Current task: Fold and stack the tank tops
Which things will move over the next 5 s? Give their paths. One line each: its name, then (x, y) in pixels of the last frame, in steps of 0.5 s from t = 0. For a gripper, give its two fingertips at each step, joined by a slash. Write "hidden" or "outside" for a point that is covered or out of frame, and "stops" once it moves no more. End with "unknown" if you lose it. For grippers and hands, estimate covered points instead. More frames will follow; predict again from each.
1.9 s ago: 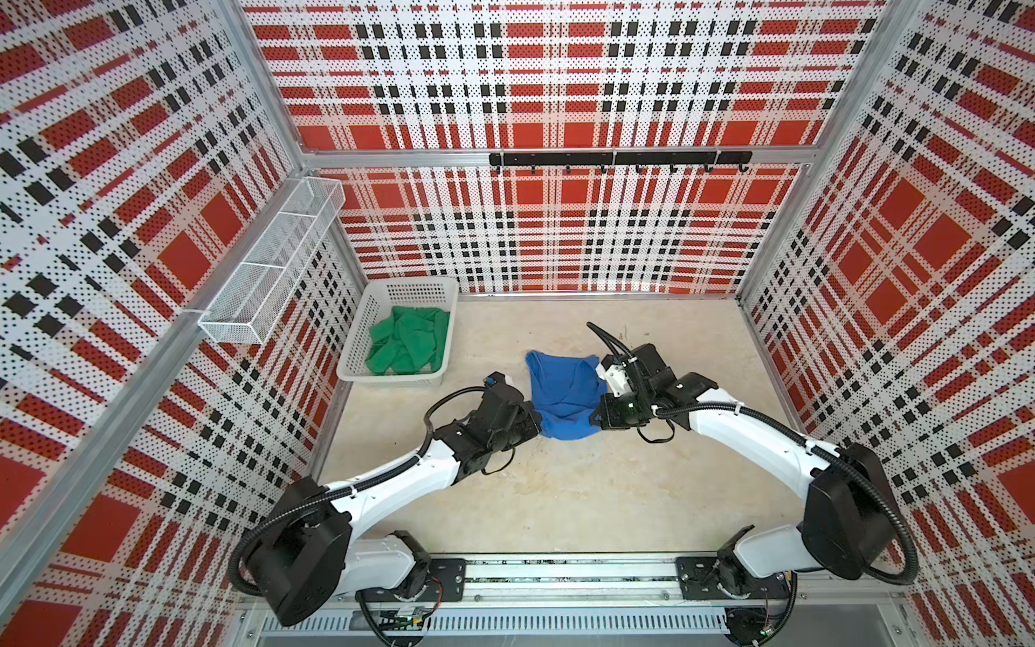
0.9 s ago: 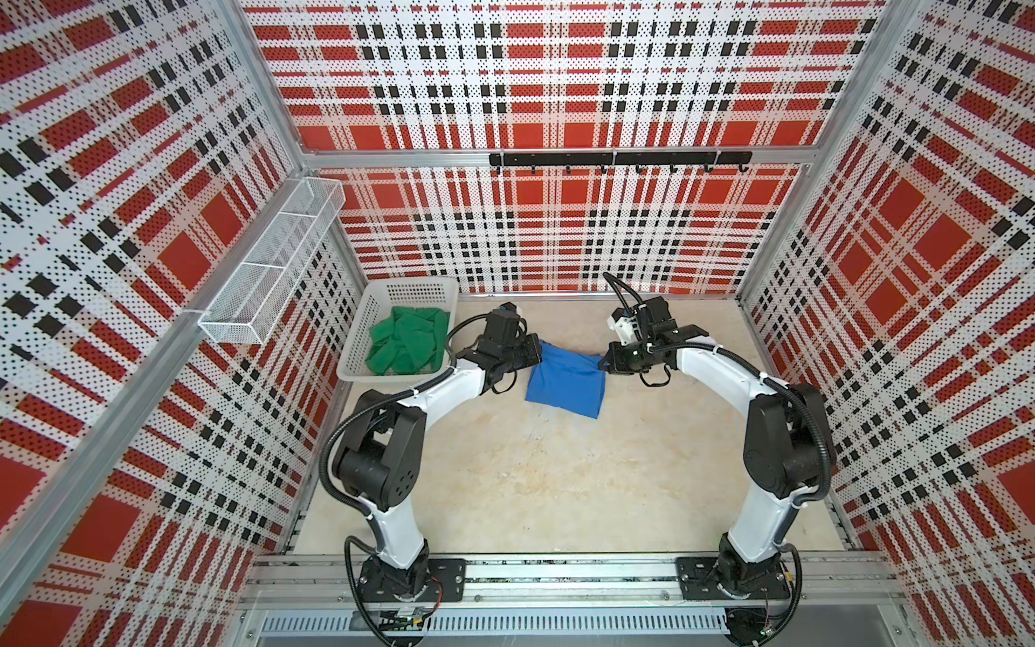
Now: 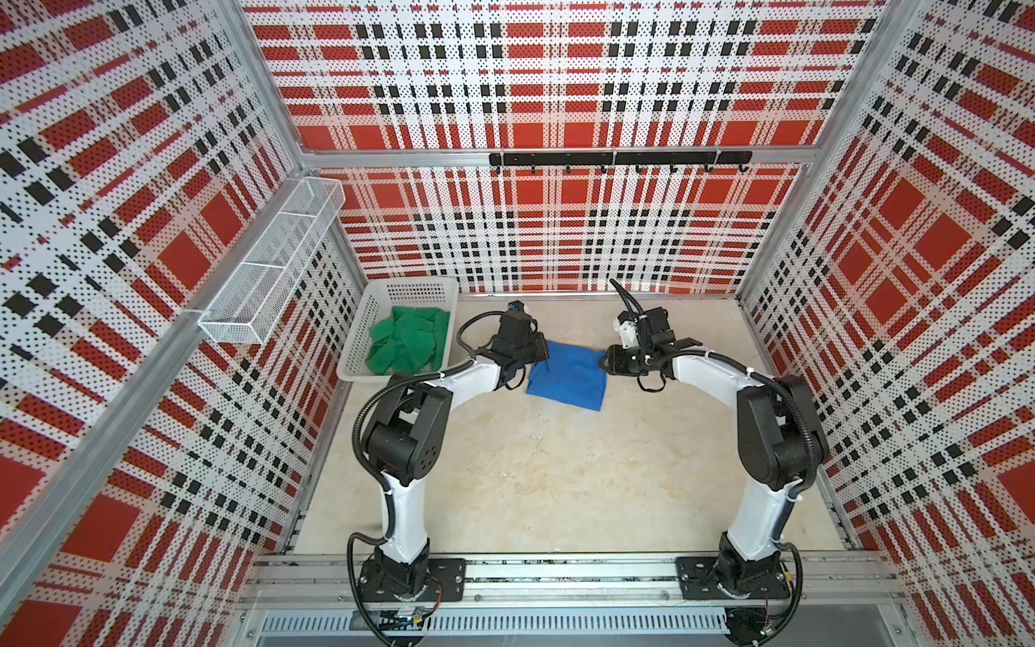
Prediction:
blue tank top: (568, 375) (569, 375) (565, 378) (553, 385) stops
robot's left gripper: (538, 343)/(545, 341) (537, 368)/(543, 366) (542, 375)/(543, 375) (518, 399)/(519, 398) (513, 364)/(525, 359) (518, 361)/(530, 358) (521, 354)/(531, 353) (523, 359)/(525, 359) (518, 346)/(519, 346) (509, 349)/(511, 349) (488, 353)/(513, 346)
robot's right gripper: (600, 363)/(610, 364) (596, 365)/(610, 368) (594, 364)/(604, 367) (598, 365)/(600, 365) (592, 357)/(607, 360) (572, 360)/(590, 361) (567, 365)/(582, 367) (573, 364)/(577, 364) (576, 360)/(578, 360) (570, 358)/(574, 359) (572, 353)/(595, 354)

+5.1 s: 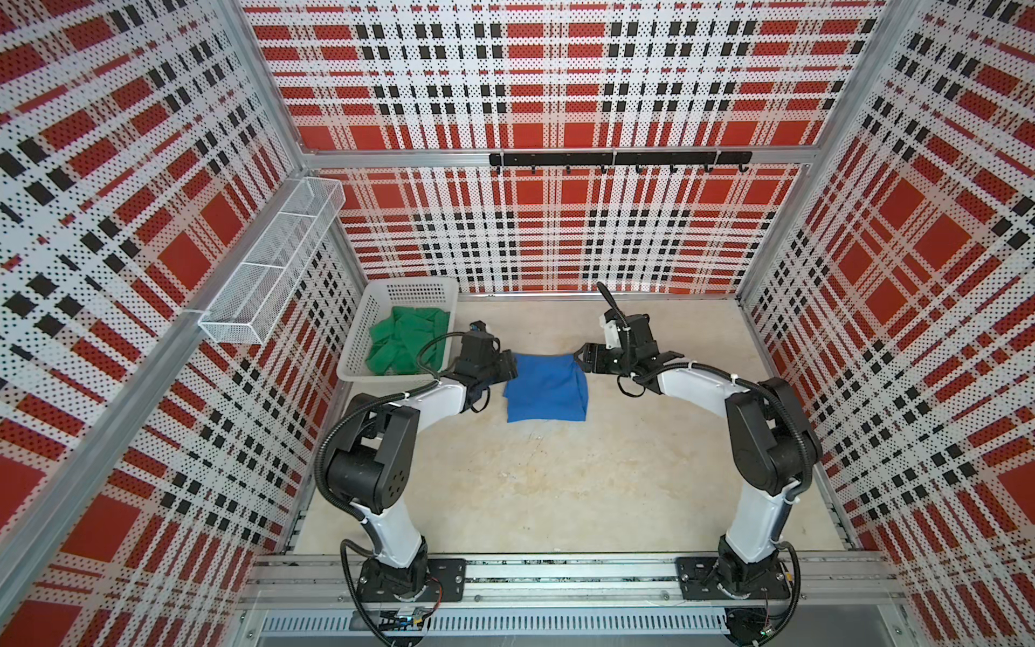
blue tank top: (547, 388) (560, 381) (604, 369) (616, 369) (618, 367) (657, 356) (689, 349) (701, 348) (702, 356) stops
green tank top: (407, 341) (407, 341) (407, 341) (407, 341) (407, 341) (407, 341) (407, 341) (407, 341) (407, 341) (410, 341) (444, 321)
robot's left gripper: (495, 366)/(517, 360) (518, 390)/(530, 387) (573, 371)/(588, 368) (545, 335)/(575, 328) (443, 331)/(477, 318) (405, 326)/(440, 310) (374, 326)/(409, 307) (369, 327)/(405, 309) (385, 329)/(412, 315) (414, 342)/(415, 341) (447, 239)/(449, 239)
robot's right gripper: (573, 357)/(596, 358) (568, 390)/(590, 391) (629, 371)/(647, 375) (617, 358)/(652, 361) (604, 369)/(637, 370) (648, 354)/(682, 356) (679, 347)/(711, 350) (695, 344)/(731, 347) (659, 367)/(697, 368) (632, 374)/(663, 373) (632, 366)/(659, 364)

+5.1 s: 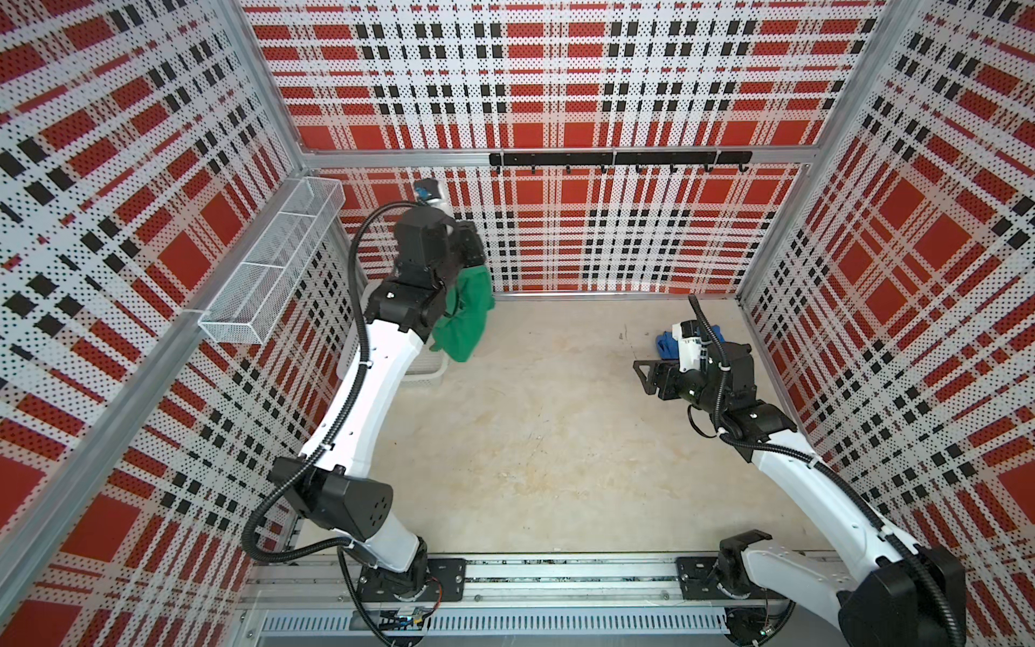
green tank top: (458, 312) (526, 349) (595, 385) (595, 385) (595, 385) (597, 385) (584, 378) (571, 370) (581, 383) stops
robot's left gripper: (469, 227)/(471, 227) (560, 299)/(573, 299) (510, 337)/(533, 333) (542, 407)/(563, 402) (545, 377)/(546, 377) (553, 399)/(569, 395) (522, 344)/(523, 343) (474, 277)/(475, 276) (506, 320)/(535, 320) (569, 418)/(582, 420) (590, 428)/(606, 428)
robot's right gripper: (635, 364)/(661, 362) (648, 370)/(675, 373) (648, 395)/(669, 398) (640, 410)/(663, 415) (646, 402)/(647, 403) (654, 392)/(655, 392) (669, 368)/(670, 368) (662, 365)/(664, 365) (637, 364)/(662, 369) (653, 389)/(671, 390) (647, 404)/(672, 404)

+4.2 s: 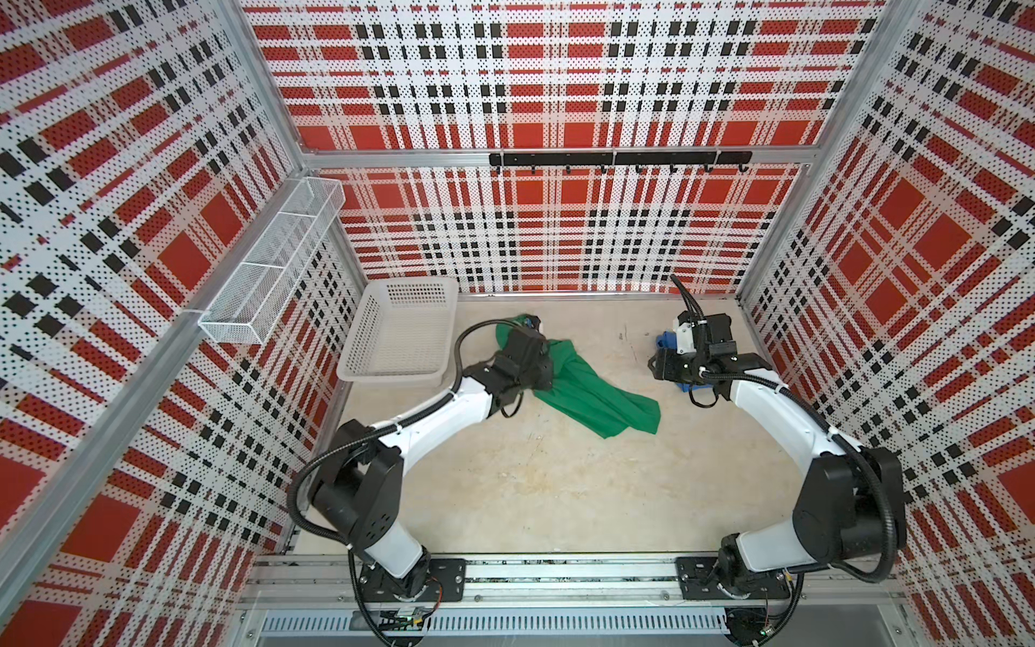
green tank top: (581, 385) (580, 384) (579, 384) (579, 383) (582, 396) (593, 400) (595, 400) (594, 400) (591, 400) (581, 405) (581, 406)
robot's left gripper: (536, 365)/(548, 366) (582, 425)/(597, 426) (599, 427)/(604, 427) (567, 405)/(568, 405) (530, 420)/(531, 420) (547, 402)/(576, 414) (559, 476)/(573, 478) (582, 465)/(593, 465) (537, 452)/(538, 452) (556, 454)/(566, 460) (531, 453)/(556, 456)
robot's right gripper: (649, 363)/(670, 367) (650, 402)/(676, 403) (643, 406)/(663, 407) (653, 391)/(655, 391) (662, 380)/(663, 380) (680, 383)/(682, 383) (685, 388)/(686, 388) (684, 387)/(685, 387) (669, 391)/(670, 392) (664, 431)/(665, 432) (667, 433)/(668, 434)

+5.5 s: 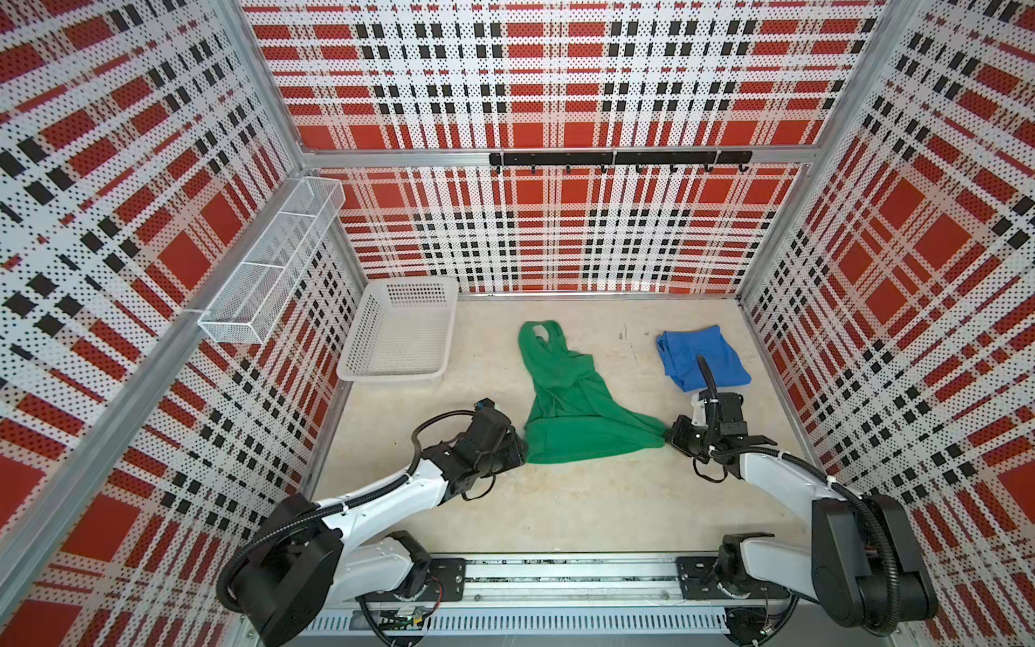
green tank top: (581, 406) (581, 406) (579, 406) (579, 406) (585, 409) (589, 411) (589, 411) (589, 408) (575, 360) (565, 324) (565, 319)
robot's left gripper: (514, 452)/(527, 447) (531, 455)/(535, 453) (524, 447)/(525, 447) (521, 445)/(522, 444) (514, 448)/(537, 438) (523, 459)/(537, 452) (538, 462)/(552, 455) (541, 442)/(542, 441) (493, 271)/(494, 270) (453, 248)/(454, 248) (470, 252)/(471, 251)
robot's right gripper: (666, 434)/(667, 435) (664, 426)/(674, 432) (666, 421)/(673, 422) (658, 432)/(672, 435) (670, 432)/(672, 432) (677, 434)/(679, 435) (676, 434)/(678, 434) (676, 432)/(678, 433) (688, 301)/(690, 301) (698, 261)/(699, 262) (679, 268)/(681, 268)

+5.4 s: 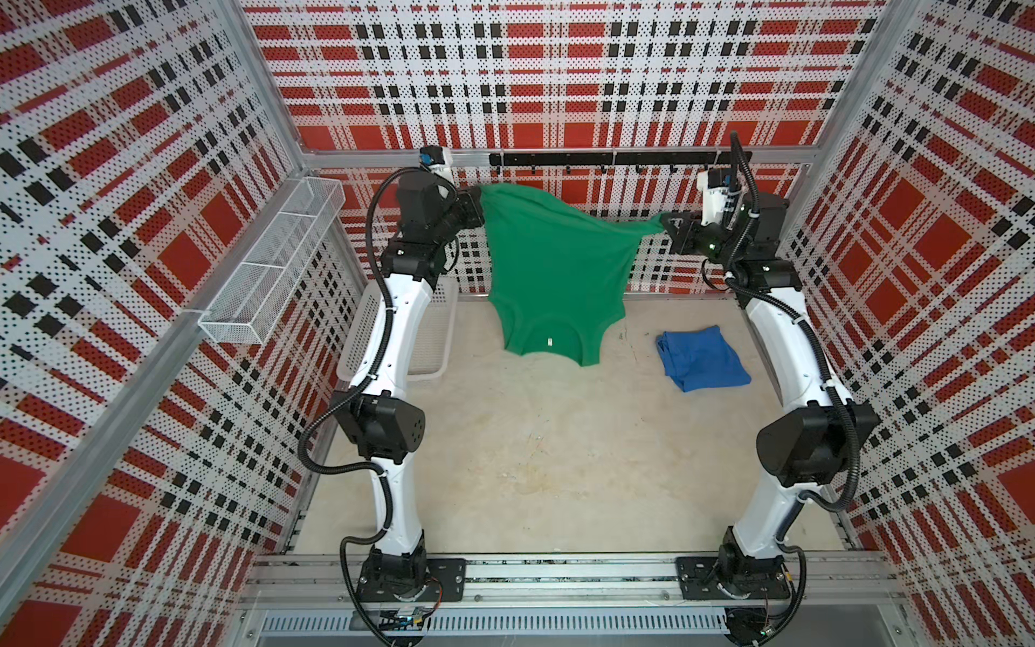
green tank top: (561, 269) (568, 296) (571, 374) (570, 386) (569, 397) (564, 405) (556, 416) stops
robot's left gripper: (476, 189)/(477, 188) (479, 286)/(480, 286) (496, 427)/(498, 427) (480, 406)/(502, 399) (545, 351)/(560, 350) (515, 378)/(530, 375) (503, 409)/(518, 403) (493, 451)/(506, 442) (495, 411)/(513, 399) (499, 392)/(517, 383) (479, 400)/(496, 389)
robot's right gripper: (664, 216)/(666, 216) (647, 291)/(648, 290) (644, 425)/(649, 425) (655, 422)/(667, 426) (612, 449)/(621, 451) (657, 430)/(671, 434) (613, 427)/(624, 428) (615, 387)/(626, 388) (635, 399)/(646, 399) (621, 464)/(630, 465) (604, 424)/(615, 424)

